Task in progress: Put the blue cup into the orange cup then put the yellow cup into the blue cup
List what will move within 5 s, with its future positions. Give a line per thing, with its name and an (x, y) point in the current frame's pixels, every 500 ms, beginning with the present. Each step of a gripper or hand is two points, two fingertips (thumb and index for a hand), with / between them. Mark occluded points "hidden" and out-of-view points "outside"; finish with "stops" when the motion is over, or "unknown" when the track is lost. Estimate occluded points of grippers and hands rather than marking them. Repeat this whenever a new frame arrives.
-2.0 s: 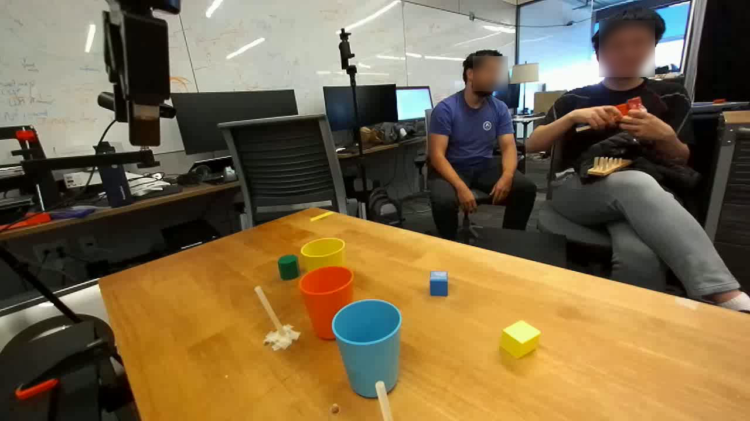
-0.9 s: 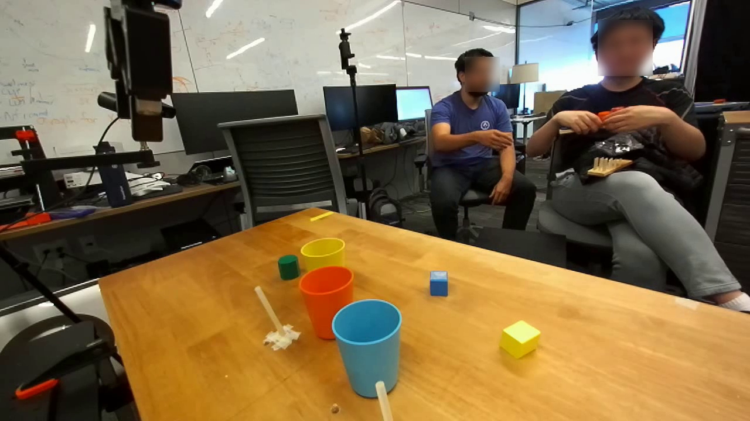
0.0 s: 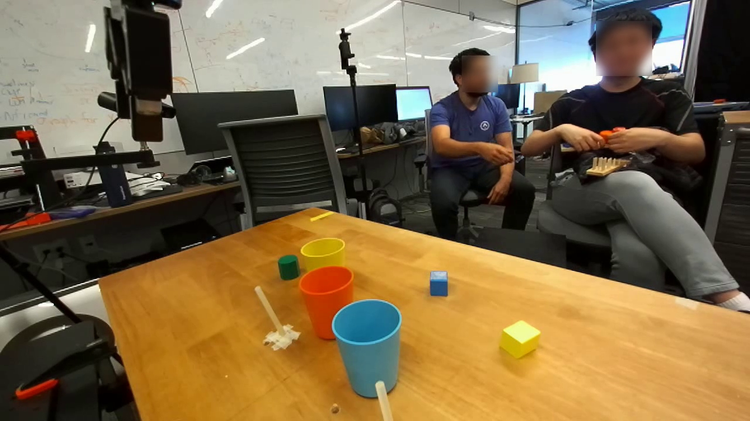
wooden toy with colourful blocks: (607, 138) (602, 127) (589, 127) (588, 127) (585, 124) (586, 124) (588, 126) (590, 136) (598, 143) stops
hand of person in black shirt on the left: (596, 136)/(604, 141) (587, 127)/(594, 132) (579, 127)/(588, 134) (580, 127)/(588, 134) (578, 127)/(586, 133) (579, 128)/(587, 134) (582, 130)/(590, 137) (585, 135)/(593, 141) (591, 138)/(599, 145) stops
hand of person in black shirt on the right: (616, 131)/(607, 139) (616, 127)/(605, 131) (623, 114)/(613, 122) (626, 112)/(616, 121) (626, 115)/(615, 127) (619, 119)/(607, 128) (618, 121)/(606, 126) (635, 110)/(626, 116) (617, 132)/(608, 139) stops
hand of person in blue shirt on the left: (506, 151)/(512, 158) (480, 194)/(478, 205) (473, 201)/(471, 212) stops
gripper: (148, 141)/(132, 121) (156, 142)/(139, 122) (257, 120)/(245, 100) (358, 167)/(347, 142) (384, 223)/(374, 193) (390, 255)/(383, 223) (388, 284)/(382, 249) (380, 310)/(376, 272) (374, 326)/(372, 287) (372, 329)/(371, 310) (372, 324)/(372, 321)

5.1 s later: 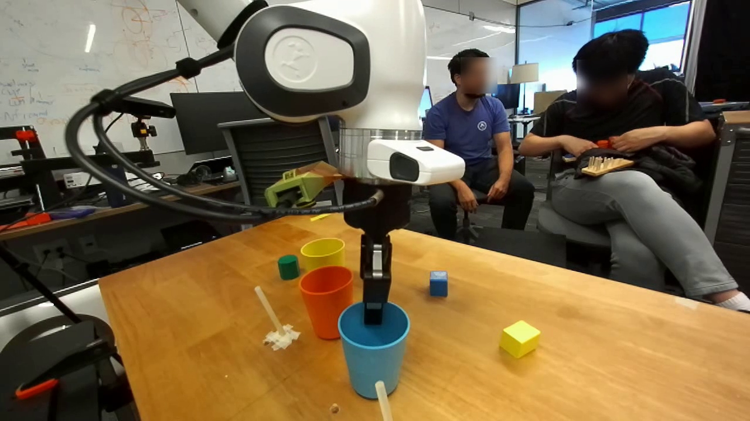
blue cup: (374, 349) (384, 327) (378, 274) (354, 247) (327, 245) (317, 253) (322, 265) (328, 278) (333, 290) stops
wooden toy with colourful blocks: (600, 147) (605, 129) (615, 117) (617, 122) (624, 123) (640, 127) (646, 130) (645, 132) (643, 133) (635, 134) (630, 139)
hand of person in black shirt on the left: (589, 144)/(598, 150) (603, 123)/(608, 130) (589, 101)/(594, 97) (599, 120)/(609, 123) (606, 132)/(616, 135) (609, 138)/(618, 140) (607, 142)/(617, 145) (604, 143)/(614, 145) (601, 143)/(611, 144) stops
hand of person in black shirt on the right: (619, 137)/(611, 143) (622, 126)/(612, 134) (629, 118)/(616, 124) (631, 124)/(619, 133) (630, 127)/(618, 135) (632, 129)/(621, 133) (631, 132)/(621, 135) (629, 135)/(617, 138) (627, 138)/(614, 140) (625, 140)/(611, 142) (624, 141)/(610, 146)
gripper: (373, 323)/(372, 321) (381, 306)/(381, 304) (378, 258)/(377, 256) (353, 225)/(353, 223) (322, 228)/(322, 226) (310, 237)/(310, 236) (326, 252)/(326, 250) (332, 277)/(329, 266) (335, 285)/(326, 256) (337, 275)/(329, 242) (335, 258)/(328, 225)

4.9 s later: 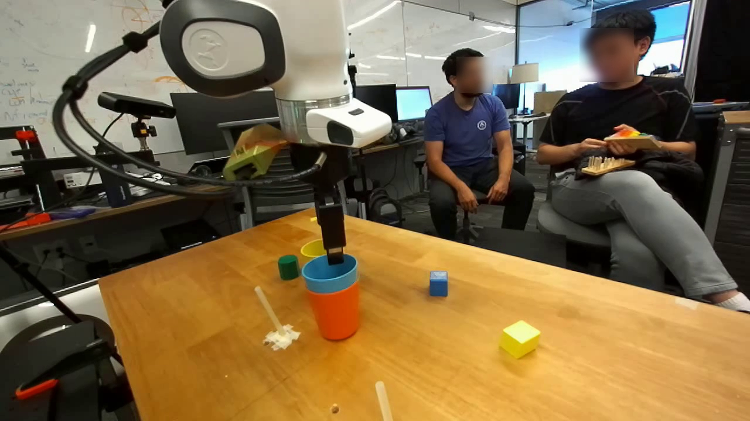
hand of person in blue shirt on the right: (489, 192)/(489, 202) (491, 191)/(491, 201) (504, 175)/(506, 185) (503, 181)/(505, 191) (501, 187)/(505, 197) (501, 191)/(504, 201) (501, 191)/(505, 201) (502, 191)/(505, 201) (499, 187)/(502, 198) (494, 180)/(497, 191) (489, 176)/(492, 186)
gripper: (336, 262)/(329, 229) (345, 212)/(338, 182) (378, 175)/(367, 149) (373, 188)/(367, 161) (353, 205)/(351, 180) (339, 226)/(337, 203) (334, 241)/(329, 219) (331, 249)/(324, 228) (329, 258)/(324, 244) (325, 255)/(325, 254) (326, 254)/(325, 253)

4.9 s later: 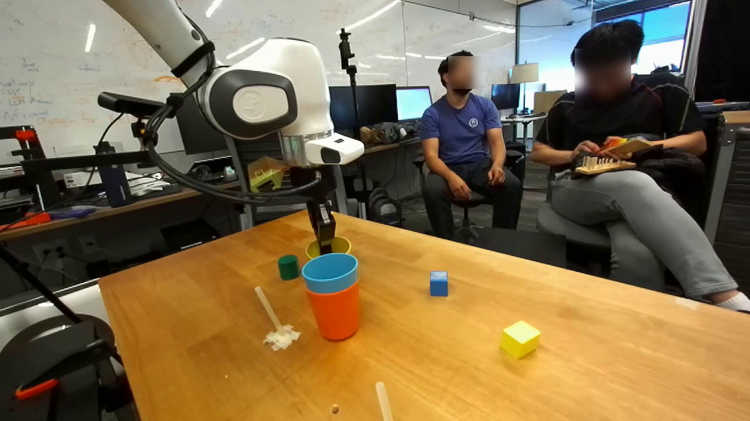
yellow cup: (329, 264) (318, 267) (304, 263) (281, 247) (261, 217) (260, 152) (295, 110) (317, 137) (325, 150) (322, 169) (322, 200)
wooden toy with colourful blocks: (628, 146) (630, 145) (633, 141) (631, 142) (633, 142) (632, 130) (608, 133) (601, 135) (595, 137) (587, 136) (537, 178)
hand of person in black shirt on the left: (592, 149)/(601, 150) (597, 145)/(607, 146) (603, 137)/(612, 138) (607, 131)/(617, 129) (574, 140)/(577, 134) (530, 205)/(515, 214) (596, 124)/(602, 117) (580, 138)/(587, 149) (578, 141)/(586, 153) stops
hand of person in black shirt on the right: (619, 138)/(606, 143) (621, 135)/(608, 136) (624, 134)/(608, 133) (626, 144)/(608, 144) (630, 146)/(611, 148) (633, 130)/(615, 139) (622, 126)/(616, 137) (617, 132)/(609, 142) (614, 132)/(606, 143) (612, 131)/(602, 142) (616, 153)/(615, 163)
hand of person in blue shirt on the left: (468, 188)/(464, 199) (469, 191)/(468, 201) (475, 193)/(476, 203) (479, 200)/(477, 211) stops
hand of person in blue shirt on the right: (490, 174)/(492, 185) (487, 184)/(489, 194) (488, 188)/(490, 199) (492, 189)/(495, 200) (502, 174)/(505, 182) (506, 132)/(515, 128) (553, 111)/(578, 101) (582, 130)/(610, 120) (585, 134)/(609, 131) (579, 135)/(598, 135) (528, 176)/(540, 184)
gripper: (326, 254)/(326, 252) (315, 259)/(314, 258) (298, 255)/(297, 254) (275, 243)/(274, 243) (252, 211)/(251, 210) (254, 145)/(253, 145) (290, 106)/(289, 106) (313, 131)/(312, 131) (320, 143)/(319, 143) (317, 162)/(316, 161) (316, 192)/(315, 191)

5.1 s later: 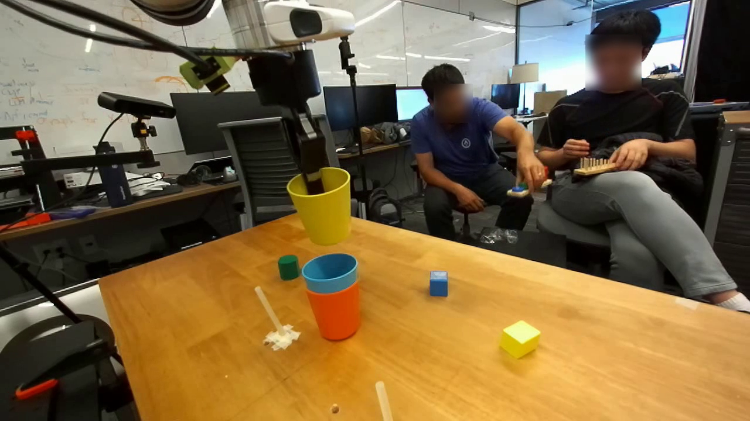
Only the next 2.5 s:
yellow cup: (322, 205) (336, 234) (332, 257) (327, 267) (329, 277) (329, 278)
wooden toy with colourful blocks: (530, 184) (530, 245) stops
wooden peg board: (602, 166) (617, 157) (598, 201) (493, 230) (489, 244) (489, 244)
hand of person in black shirt on the left: (582, 145)/(589, 149) (594, 156)/(601, 161) (592, 193)/(584, 207) (507, 223)/(490, 224) (500, 246)/(480, 244) (525, 241)/(511, 245)
hand of person in black shirt on the right: (616, 156)/(616, 166) (643, 148)/(646, 156) (645, 163)/(633, 166) (643, 168)/(630, 171) stops
hand of person in blue shirt on the right: (521, 181)/(532, 191) (523, 241)/(540, 248) (527, 226)/(547, 230) stops
gripper: (317, 196)/(316, 195) (329, 226)/(328, 225) (325, 246)/(323, 245) (319, 256)/(318, 255) (323, 264)/(313, 251) (326, 255)/(306, 230)

